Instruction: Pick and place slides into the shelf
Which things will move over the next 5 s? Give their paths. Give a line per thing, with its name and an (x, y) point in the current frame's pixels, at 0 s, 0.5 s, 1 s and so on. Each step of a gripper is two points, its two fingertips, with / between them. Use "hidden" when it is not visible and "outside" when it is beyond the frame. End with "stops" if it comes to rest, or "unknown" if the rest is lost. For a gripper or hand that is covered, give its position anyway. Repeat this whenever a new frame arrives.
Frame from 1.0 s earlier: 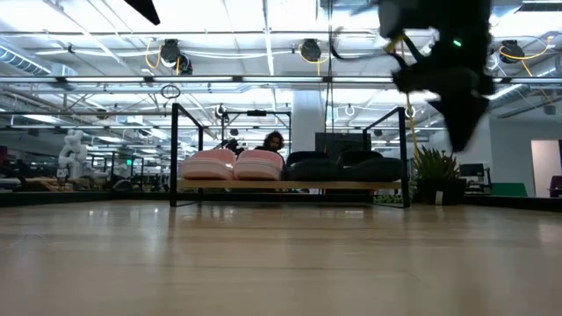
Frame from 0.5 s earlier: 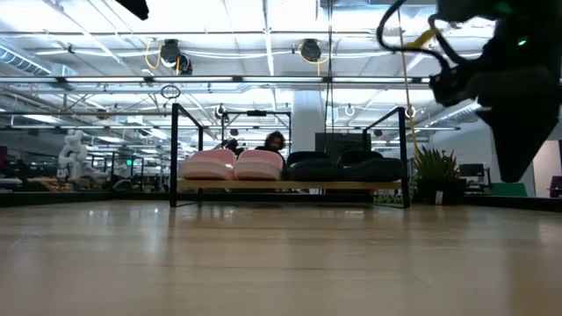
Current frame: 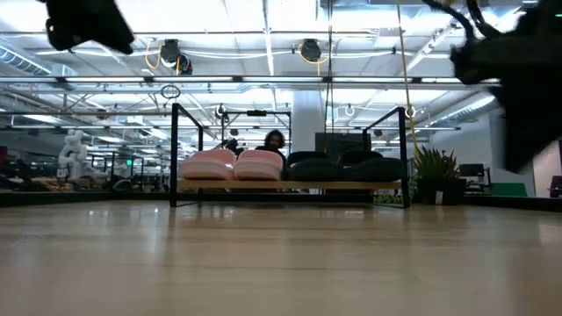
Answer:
robot's left gripper: (131, 56)/(133, 46) (207, 46)/(208, 37) (134, 16)/(133, 7) (139, 53)/(138, 44) (146, 89)/(146, 81) (154, 88)/(154, 80) (144, 78)/(143, 71) (135, 99)/(134, 93) (138, 106)/(136, 100) stops
robot's right gripper: (510, 172)/(518, 173) (330, 63)/(338, 71) (393, 57)/(399, 62) (415, 85)/(419, 93) (420, 111)/(425, 117) (416, 101)/(421, 107) (428, 92)/(431, 100) (433, 88)/(435, 96) (435, 84)/(435, 93) (439, 91)/(435, 101) (436, 97)/(432, 106)

